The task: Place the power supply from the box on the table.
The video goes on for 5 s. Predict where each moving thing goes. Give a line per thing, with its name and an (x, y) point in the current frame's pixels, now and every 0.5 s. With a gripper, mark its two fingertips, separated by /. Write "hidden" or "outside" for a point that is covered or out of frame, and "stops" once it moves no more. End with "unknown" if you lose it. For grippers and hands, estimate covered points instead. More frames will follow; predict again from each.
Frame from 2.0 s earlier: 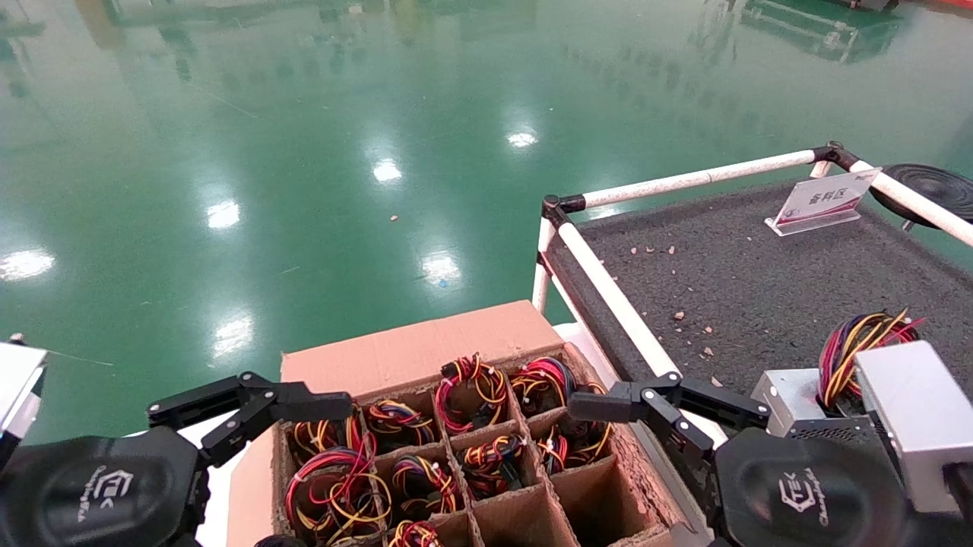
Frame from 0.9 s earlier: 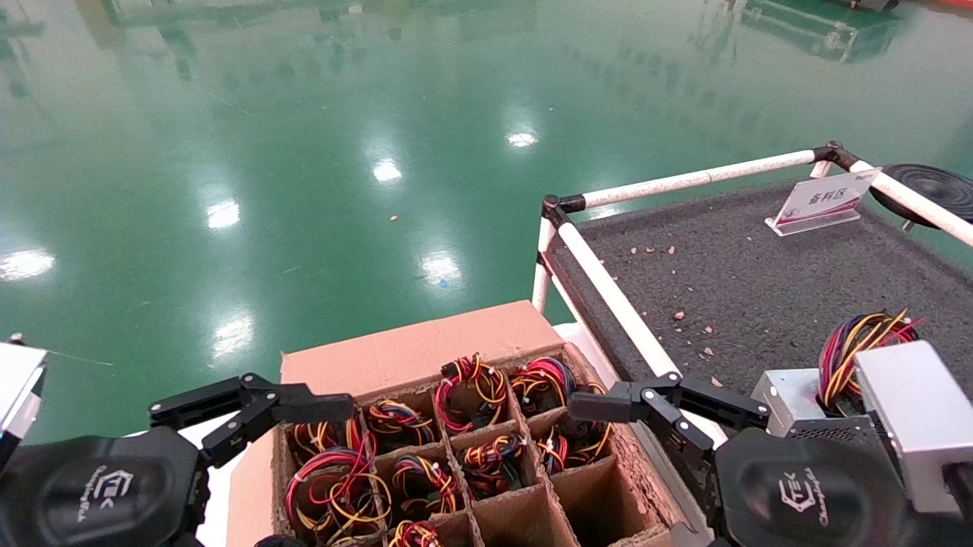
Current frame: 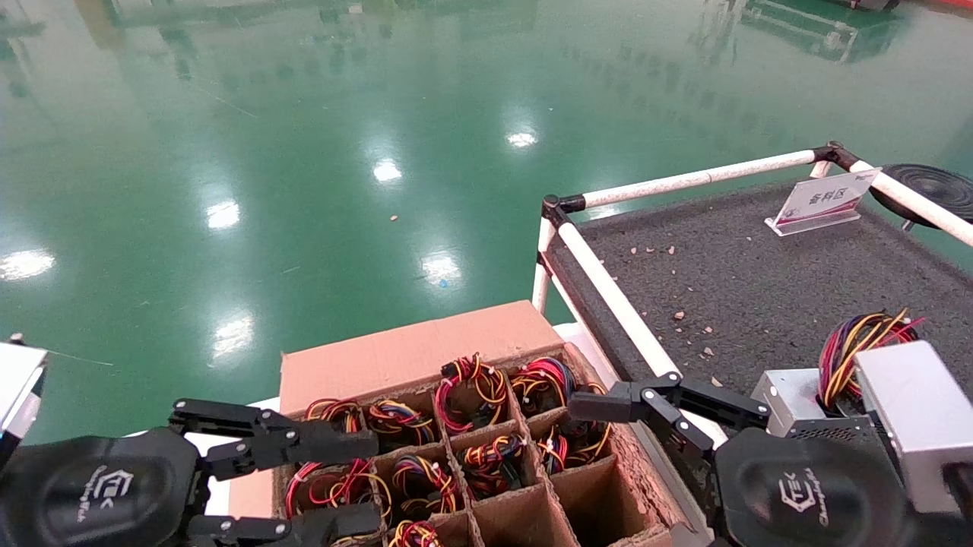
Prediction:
grey power supply with coloured cables: (493, 476) (493, 476) (493, 476) (493, 476) (493, 476) (493, 476) (493, 476) (493, 476) (493, 475) (493, 472) (496, 445)
left gripper: (377, 444)/(379, 517) (375, 473)/(379, 485) (374, 473)/(379, 485) (377, 452)/(381, 502) (367, 425)/(365, 539) (353, 407)/(347, 545) stops
right gripper: (569, 406)/(575, 545) (569, 406)/(575, 545) (569, 406)/(575, 545) (557, 393)/(546, 525) (555, 405)/(551, 521) (520, 401)/(520, 504) (494, 395)/(496, 483) (496, 410)/(497, 473) (491, 421)/(492, 455) (488, 424)/(488, 435) (493, 370)/(492, 380)

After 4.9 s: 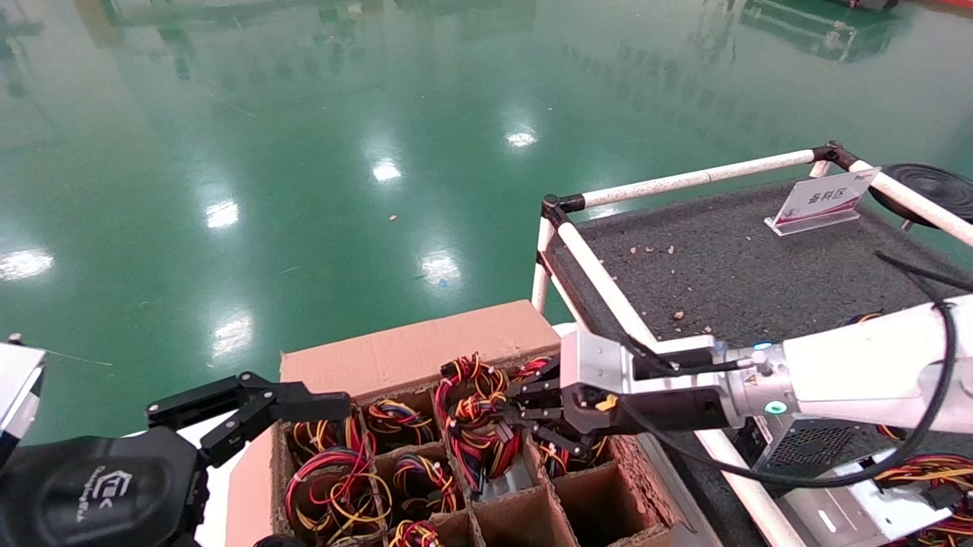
grey power supply with coloured cables: (494, 462) (502, 378) (570, 215) (639, 190) (698, 196) (721, 252) (721, 295) (728, 301) (731, 312) (734, 323) (740, 324)
right gripper: (490, 401)/(490, 412) (505, 243)/(502, 255) (593, 105)/(587, 117) (674, 79)/(667, 90) (743, 103)/(736, 114) (765, 146)/(757, 156) (756, 187)/(748, 198) (772, 220)/(765, 231) (782, 237)/(774, 247) (792, 253)/(784, 263) (807, 252)/(799, 261)

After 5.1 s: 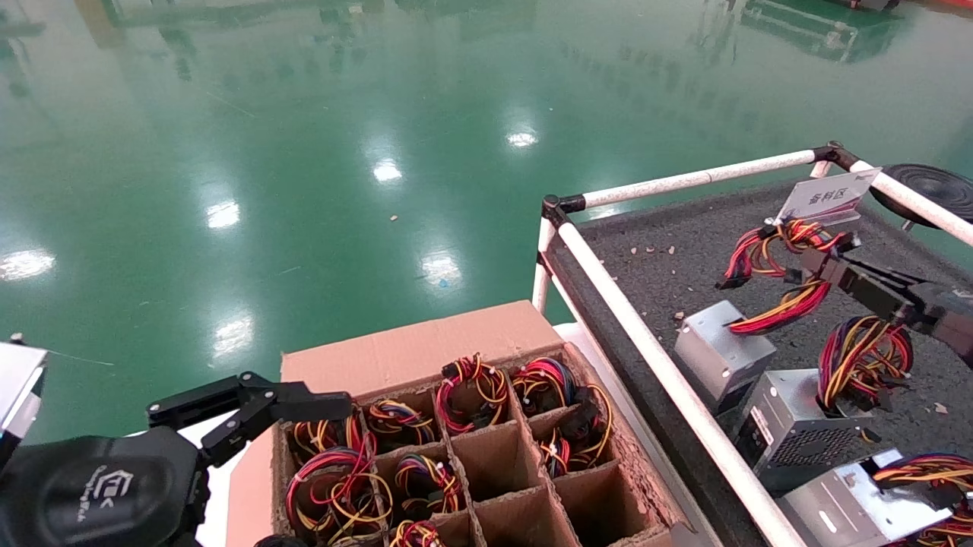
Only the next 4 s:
grey power supply with coloured cables: (742, 324) (746, 327) (746, 332) (745, 338) stops
right gripper: (810, 251)/(803, 260) (816, 251)/(808, 260) (813, 255)/(804, 267) (811, 243)/(794, 258) (803, 228)/(775, 246) (781, 225)/(745, 254) (759, 222)/(715, 261) (697, 252)/(661, 319) (618, 330)/(599, 456)

